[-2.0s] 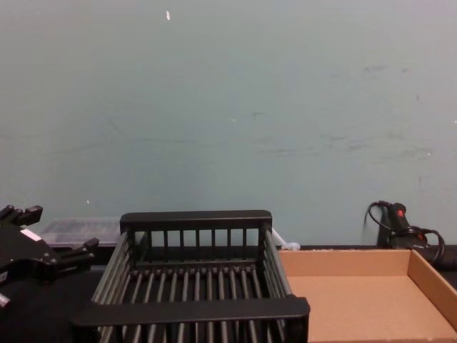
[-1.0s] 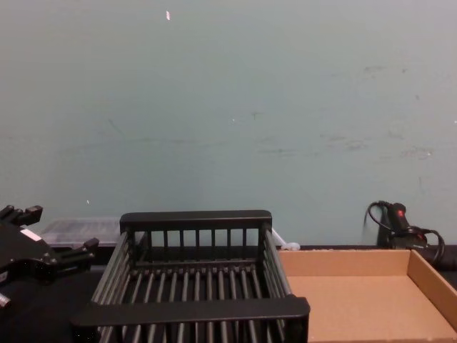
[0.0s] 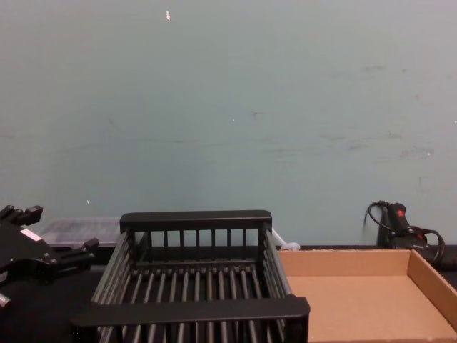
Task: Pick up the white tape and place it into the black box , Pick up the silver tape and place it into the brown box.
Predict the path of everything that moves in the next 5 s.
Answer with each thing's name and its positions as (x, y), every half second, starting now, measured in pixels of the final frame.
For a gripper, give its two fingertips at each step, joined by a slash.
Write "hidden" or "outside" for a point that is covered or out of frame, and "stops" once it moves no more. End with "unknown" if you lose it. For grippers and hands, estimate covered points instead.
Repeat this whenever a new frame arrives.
white tape roll: hidden hidden hidden hidden (433, 342) (424, 308) (391, 277) (350, 252) (301, 239) (260, 234) (241, 243)
right gripper: outside outside outside outside (454, 332)/(456, 327) (443, 287)/(448, 282) (408, 257)/(413, 252) (363, 233)/(369, 228) (314, 220)/(321, 214) (274, 213)/(280, 208) (253, 212)/(264, 204)

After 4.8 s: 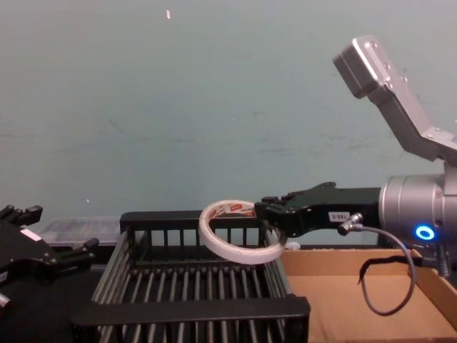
white tape roll: (242, 232) (239, 259) (235, 286) (232, 312) stops
right gripper: (256, 211)/(262, 205) (250, 214)/(267, 202) (244, 218)/(272, 199) (239, 222)/(277, 196) (269, 239)/(308, 209) (299, 256)/(338, 222) (323, 270)/(363, 233) outside outside outside outside

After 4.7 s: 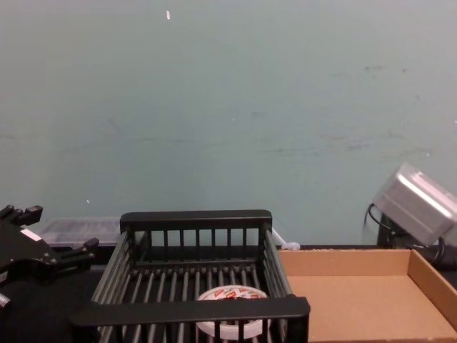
silver tape roll: hidden hidden hidden hidden hidden hidden hidden (373, 313) (380, 287) (379, 294) (376, 309)
right gripper: outside outside outside outside outside outside outside (371, 298)/(382, 288) (380, 275)/(391, 266) (377, 271)/(397, 260) (370, 274)/(402, 258)

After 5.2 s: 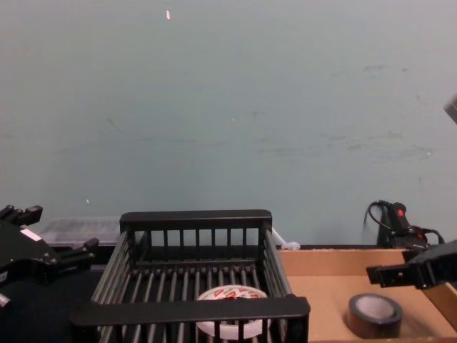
right gripper: (368, 275)/(403, 257) (369, 252)/(417, 230) (383, 240)/(442, 216) (395, 242)/(456, 220) (398, 244)/(456, 224) (398, 244)/(456, 224) (410, 245)/(456, 229) (426, 247)/(456, 234) (441, 248)/(456, 239) stops

